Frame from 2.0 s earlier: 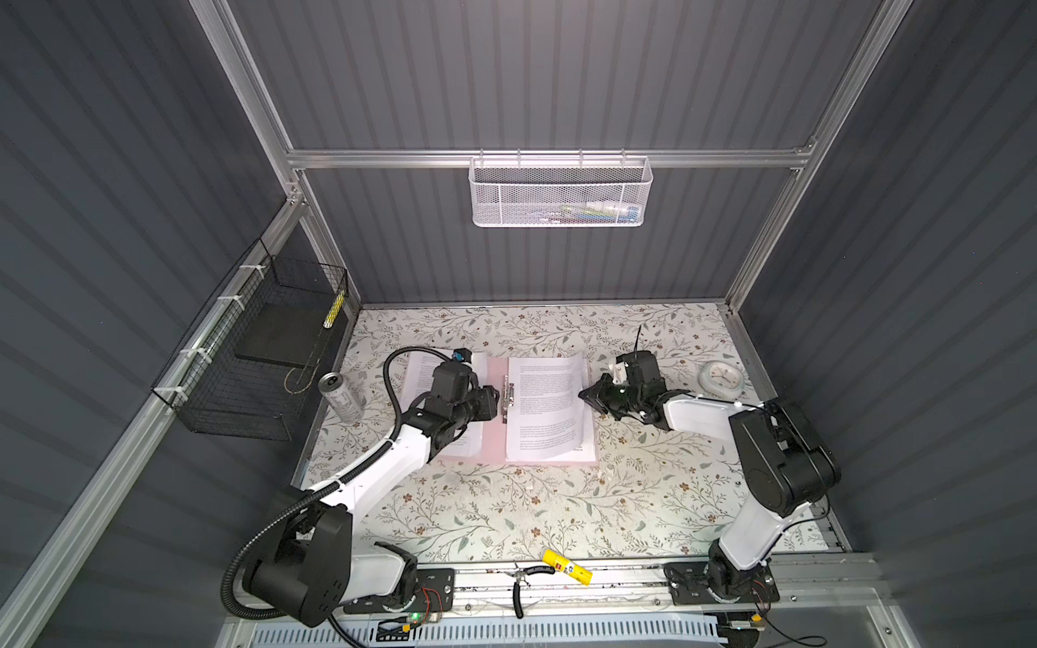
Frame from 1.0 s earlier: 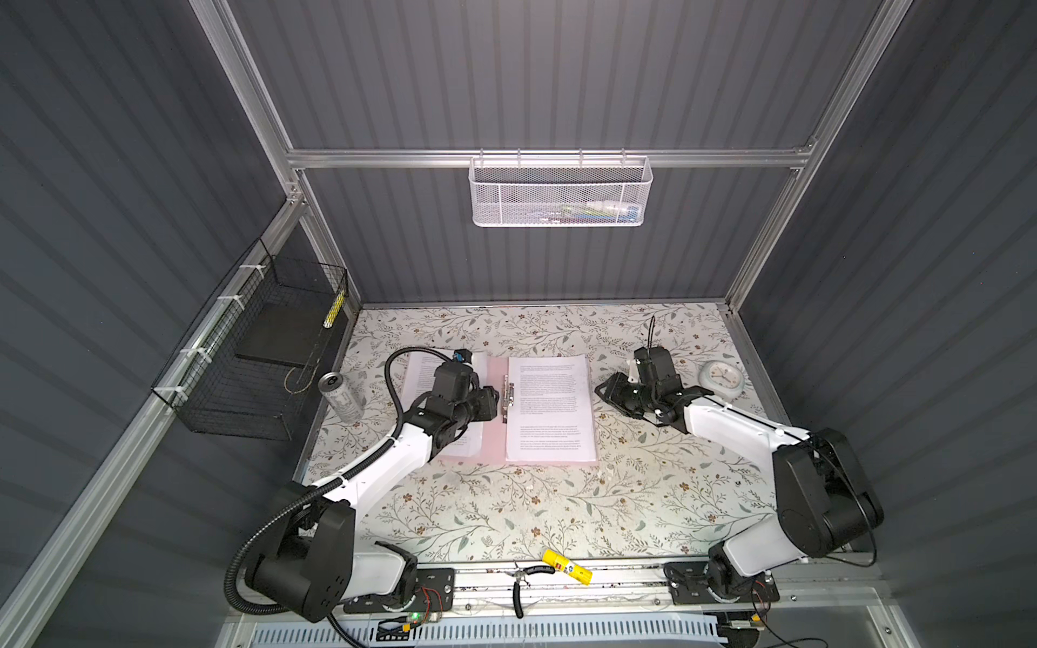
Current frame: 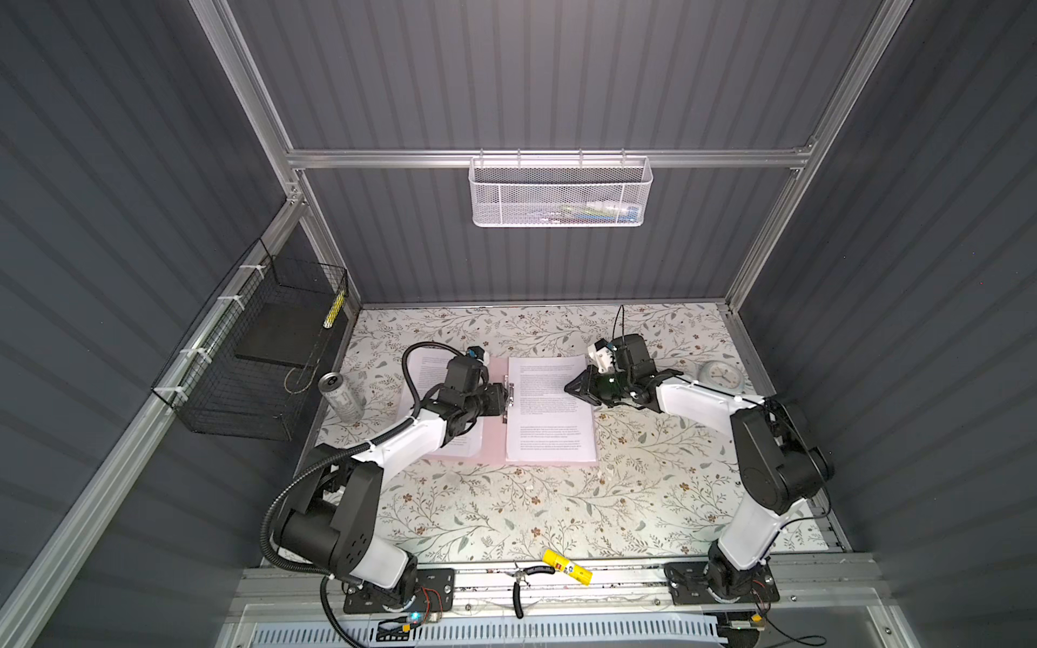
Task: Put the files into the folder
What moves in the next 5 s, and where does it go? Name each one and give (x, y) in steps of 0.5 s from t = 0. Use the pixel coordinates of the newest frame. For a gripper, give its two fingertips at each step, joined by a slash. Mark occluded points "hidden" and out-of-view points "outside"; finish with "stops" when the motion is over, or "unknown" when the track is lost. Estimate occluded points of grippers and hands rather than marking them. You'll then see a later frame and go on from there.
robot's left gripper: (489, 394)/(506, 393) (493, 379)/(510, 378) (499, 370)/(513, 369) (505, 372)/(518, 371) (505, 378)/(517, 376) (509, 375)/(520, 374) (512, 380)/(522, 379) (511, 380)/(520, 380) (501, 383)/(511, 382) (476, 403)/(489, 402) (474, 415)/(487, 413)
robot's right gripper: (565, 389)/(568, 391) (556, 381)/(561, 385) (554, 386)/(556, 387) (553, 386)/(556, 387) (553, 386)/(556, 387) (553, 385)/(555, 387) (553, 385)/(555, 386) (553, 385)/(555, 387) (542, 388)/(547, 392) (517, 397)/(521, 402) (500, 401)/(504, 406)

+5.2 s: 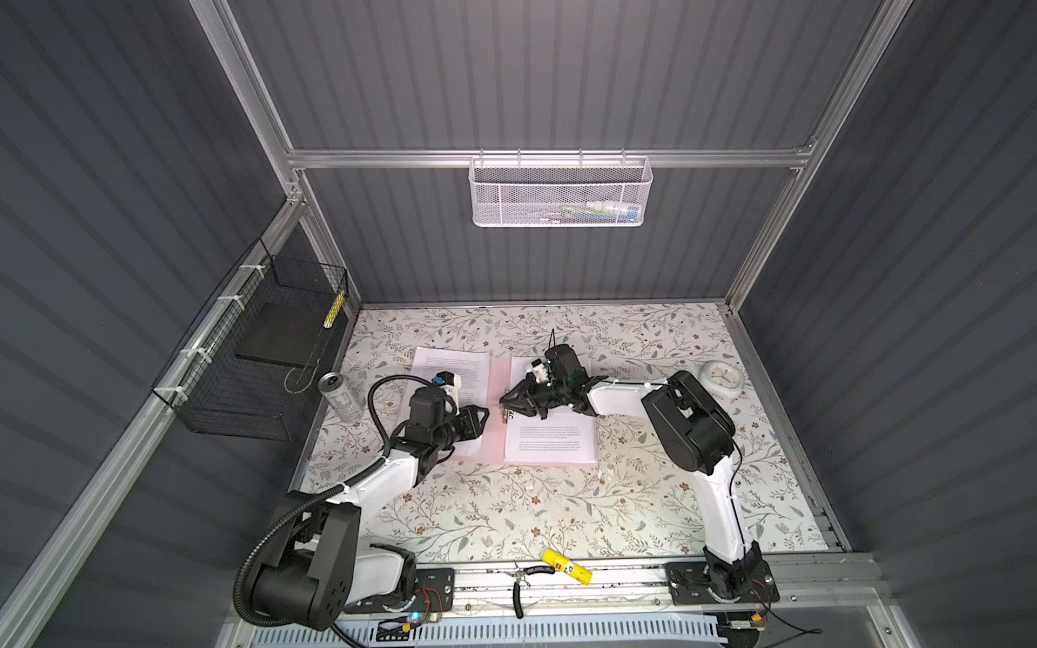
pink folder: (497, 408) (497, 408) (497, 408) (499, 407) (505, 407) (509, 408) (511, 408) (513, 407) (515, 405) (518, 400) (522, 397)
white printed paper sheet: (549, 410) (549, 410) (549, 410) (551, 407) (556, 400) (560, 396) (563, 398) (564, 396) (567, 394) (570, 389) (574, 388)
robot's right gripper: (499, 401)/(503, 407) (500, 406)/(504, 411) (500, 407)/(502, 410) (502, 408)/(503, 410) (511, 405)/(512, 407) (517, 410)/(517, 411) (521, 412)/(522, 413) (522, 413)/(523, 414) (523, 413)/(523, 413) (532, 407)/(532, 408) (532, 408)/(532, 408)

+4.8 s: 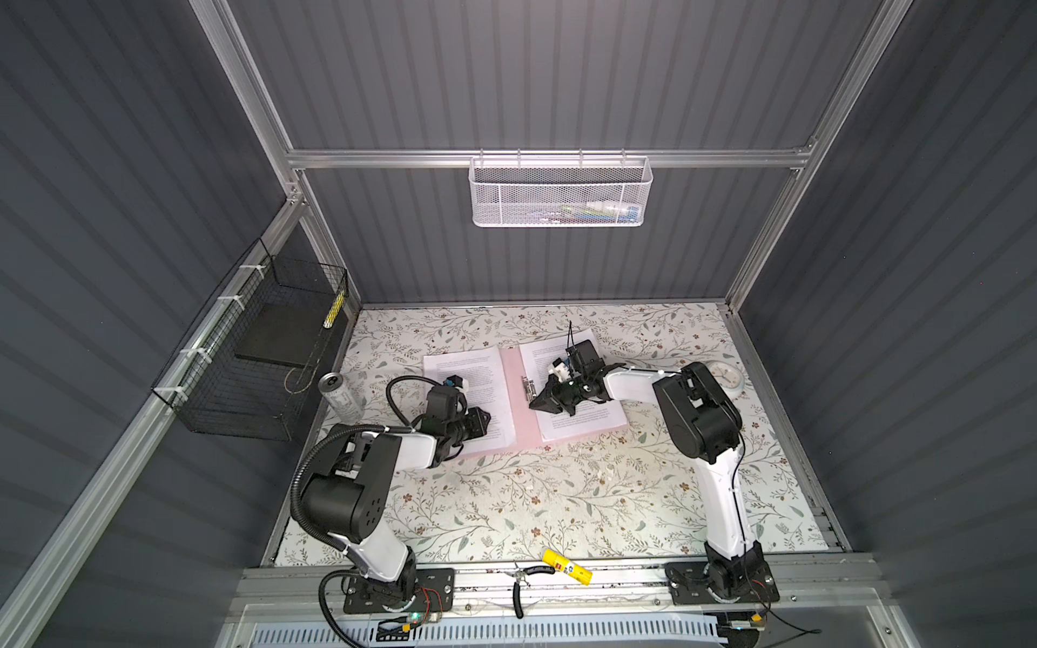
robot's left gripper: (482, 418)/(489, 417) (483, 417)/(489, 415) (484, 417)/(490, 415) (478, 408)/(486, 407) (454, 395)/(473, 392) (429, 399)/(455, 394) (408, 408)/(441, 402) (398, 403)/(430, 393) (428, 399)/(456, 390) (435, 401)/(462, 393) (437, 404)/(463, 396)
robot's right gripper: (532, 408)/(533, 409) (530, 406)/(530, 407) (531, 407)/(532, 408) (538, 401)/(548, 414) (545, 374)/(568, 380) (551, 374)/(579, 373) (562, 375)/(588, 384) (565, 383)/(592, 397) (581, 372)/(608, 386) (597, 373)/(625, 389) (604, 384)/(632, 401)

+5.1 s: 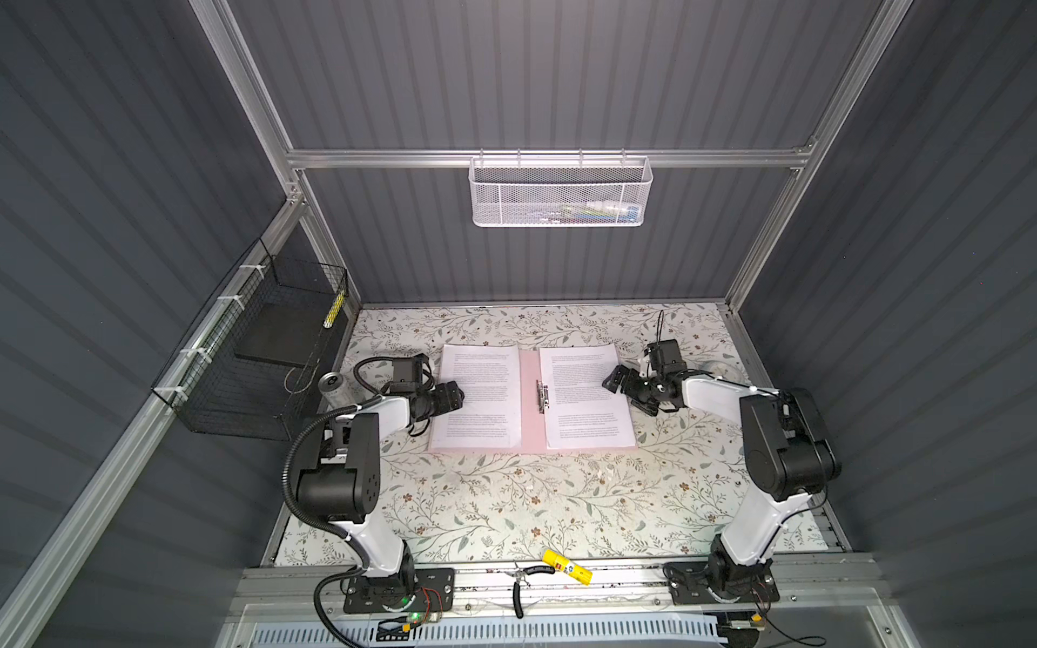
pink folder: (533, 400) (529, 398) (530, 392) (536, 387) (544, 386) (554, 388) (566, 391) (571, 394) stops
robot's left gripper: (437, 405)/(463, 396) (439, 400)/(464, 391) (456, 376)/(474, 367) (482, 359)/(499, 351) (497, 355)/(515, 348) (553, 352)/(571, 349) (566, 370)/(586, 367) (569, 380)/(590, 380) (563, 391)/(585, 391) (552, 380)/(577, 383) (469, 356)/(509, 359)
robot's right gripper: (604, 385)/(631, 402) (599, 383)/(625, 400) (596, 383)/(621, 400) (593, 383)/(617, 401) (591, 383)/(615, 400) (596, 386)/(621, 403) (642, 378)/(670, 399) (638, 379)/(665, 400) (636, 380)/(662, 401) (637, 376)/(664, 397) (635, 360)/(663, 376)

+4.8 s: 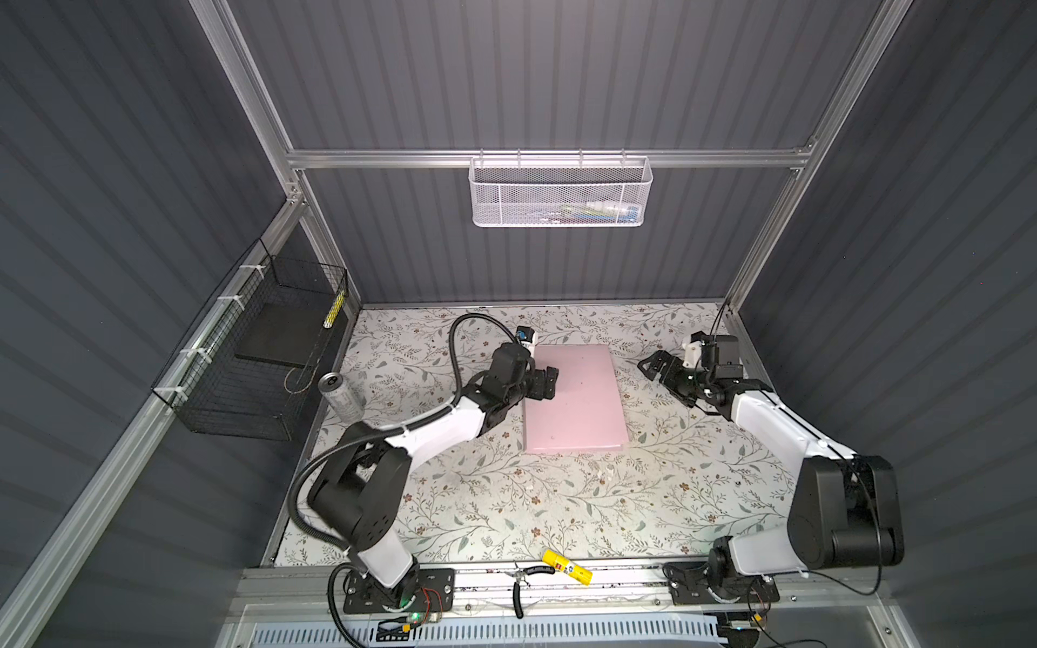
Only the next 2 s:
robot's left gripper: (523, 365)/(556, 371) (402, 391)/(442, 386) (386, 406)/(424, 398) (396, 396)/(434, 391) (396, 396)/(434, 391)
robot's right gripper: (639, 365)/(666, 385) (637, 355)/(669, 366) (670, 363)/(710, 372) (687, 392)/(727, 402) (676, 382)/(715, 388)

